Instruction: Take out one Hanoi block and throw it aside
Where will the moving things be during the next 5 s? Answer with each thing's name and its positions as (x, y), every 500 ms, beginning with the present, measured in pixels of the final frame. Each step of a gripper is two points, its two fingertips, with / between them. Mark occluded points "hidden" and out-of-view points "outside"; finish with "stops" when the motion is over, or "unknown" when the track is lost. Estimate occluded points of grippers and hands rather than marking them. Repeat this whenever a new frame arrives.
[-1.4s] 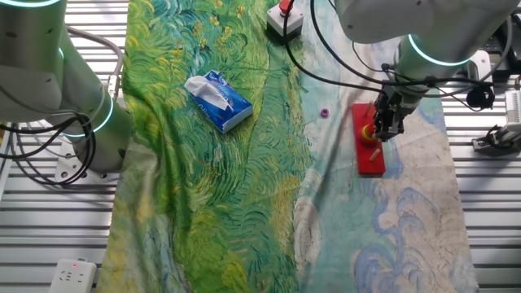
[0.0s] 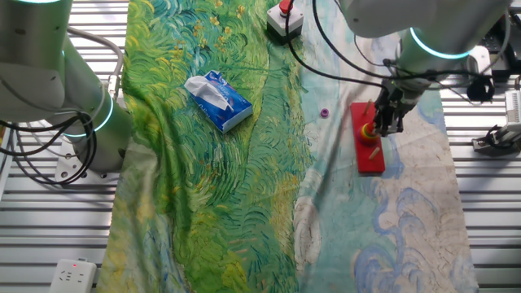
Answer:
small red ring: (372, 128) (372, 128) (371, 127) (372, 125) (367, 122) (351, 124) (342, 121) (338, 113) (333, 116) (329, 122) (324, 127)
gripper: (376, 124)/(377, 132) (376, 124)/(376, 131) (377, 124)/(377, 132) (377, 119)/(377, 127) (375, 115)/(375, 123) (358, 121)/(358, 129) (343, 125)/(344, 133) (339, 115)/(339, 123) (343, 102)/(342, 110) (343, 102)/(342, 110) (343, 98)/(342, 114)

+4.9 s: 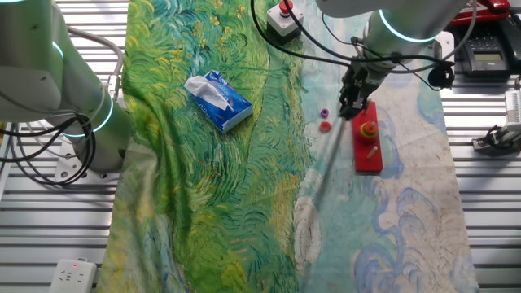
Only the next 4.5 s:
gripper: (343, 98)/(342, 114) (345, 88)/(343, 120) (346, 86)/(342, 122) (344, 94)/(342, 117) (343, 103)/(342, 109) stops

